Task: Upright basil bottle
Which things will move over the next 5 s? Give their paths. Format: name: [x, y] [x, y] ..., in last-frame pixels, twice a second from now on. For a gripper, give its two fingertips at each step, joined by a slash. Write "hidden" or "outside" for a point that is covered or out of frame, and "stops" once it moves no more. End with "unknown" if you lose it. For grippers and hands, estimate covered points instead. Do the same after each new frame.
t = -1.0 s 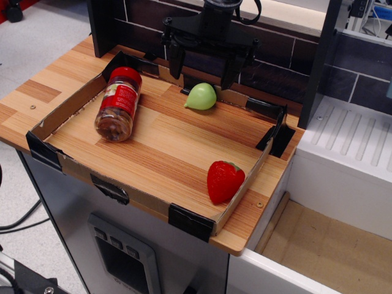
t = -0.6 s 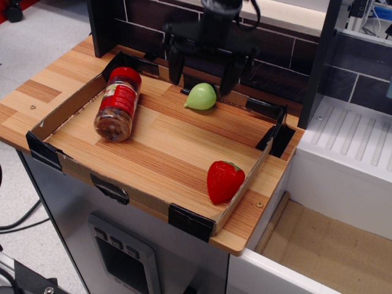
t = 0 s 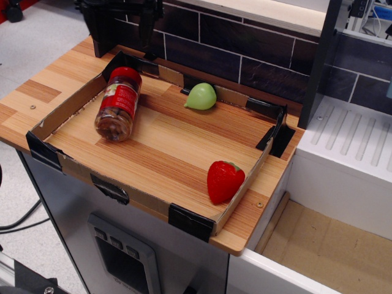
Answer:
basil bottle with red cap: [119, 105] [119, 105] [119, 105] [120, 105] [121, 105] [120, 104] [118, 90] [117, 77] stops
black robot gripper: [96, 40]/[145, 46] [103, 56]/[149, 60] [106, 67]/[149, 73] [105, 86]/[147, 92] [107, 92]/[147, 99] [106, 89]/[146, 96] [101, 73]/[141, 80] [97, 57]/[137, 64] [96, 57]/[136, 64] outside outside

